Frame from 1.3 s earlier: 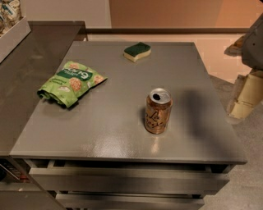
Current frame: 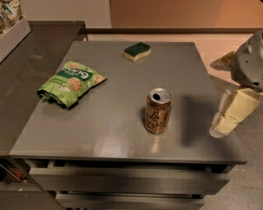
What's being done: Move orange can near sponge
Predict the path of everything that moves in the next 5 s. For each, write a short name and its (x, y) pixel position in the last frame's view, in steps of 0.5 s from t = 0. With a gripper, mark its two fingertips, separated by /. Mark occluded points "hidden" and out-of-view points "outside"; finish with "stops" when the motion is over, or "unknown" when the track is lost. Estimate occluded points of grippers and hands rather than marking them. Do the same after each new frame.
orange soda can: (158, 111) (158, 111) (158, 111) (158, 111) (158, 111) (157, 111) (157, 110) (156, 99) (155, 83) (154, 68) (151, 61)
robot gripper: (215, 135)/(211, 65) (194, 139)/(195, 71) (176, 137)/(180, 74) (164, 137)/(171, 77) (158, 137)/(167, 79) (152, 124)/(158, 91) (149, 116)/(155, 94) (148, 103)/(155, 83) (146, 85)/(154, 68) (143, 70)/(152, 55) (141, 62)/(149, 49)

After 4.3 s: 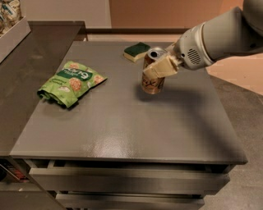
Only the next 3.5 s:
orange soda can: (155, 71) (152, 64) (149, 57) (150, 55) (151, 52) (151, 50) (151, 51) (150, 52)
robot gripper: (144, 72)/(153, 57) (142, 64)/(150, 51) (139, 57)/(147, 45) (140, 55)/(148, 44) (141, 51)/(149, 41) (141, 49)/(151, 38) (137, 51)/(152, 37) (134, 53)/(153, 36)

